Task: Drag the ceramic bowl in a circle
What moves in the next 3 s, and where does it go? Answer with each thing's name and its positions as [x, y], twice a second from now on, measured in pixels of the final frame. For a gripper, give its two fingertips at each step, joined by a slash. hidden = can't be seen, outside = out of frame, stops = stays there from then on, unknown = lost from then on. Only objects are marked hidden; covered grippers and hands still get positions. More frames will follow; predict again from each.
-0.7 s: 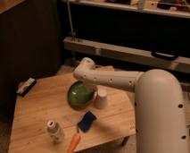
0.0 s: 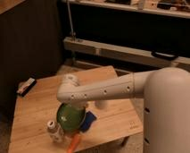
green ceramic bowl: [71, 116] [57, 110] [56, 99] [55, 88] [69, 84] [85, 86] [93, 88]
robot's right gripper: [87, 106]/[83, 108] [73, 101]/[69, 103] [60, 92]/[56, 93] [65, 82]/[61, 83] [82, 80]/[78, 81] [98, 83]/[94, 84] [107, 89]/[103, 89]

